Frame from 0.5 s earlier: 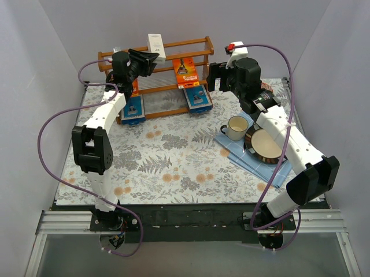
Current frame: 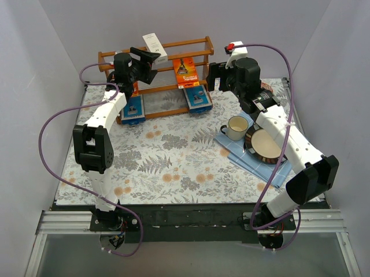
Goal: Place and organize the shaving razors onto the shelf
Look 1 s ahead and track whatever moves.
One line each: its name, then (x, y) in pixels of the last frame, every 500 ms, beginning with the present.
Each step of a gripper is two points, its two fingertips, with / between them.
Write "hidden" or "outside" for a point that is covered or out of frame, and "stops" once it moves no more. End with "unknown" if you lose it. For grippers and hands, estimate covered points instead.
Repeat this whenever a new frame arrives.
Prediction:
robot's left gripper: (157, 70)/(159, 54) (156, 76)/(159, 57) (147, 65)/(152, 48)
robot's right gripper: (208, 78)/(228, 74) (208, 78)/(228, 74) (206, 87)/(226, 80)

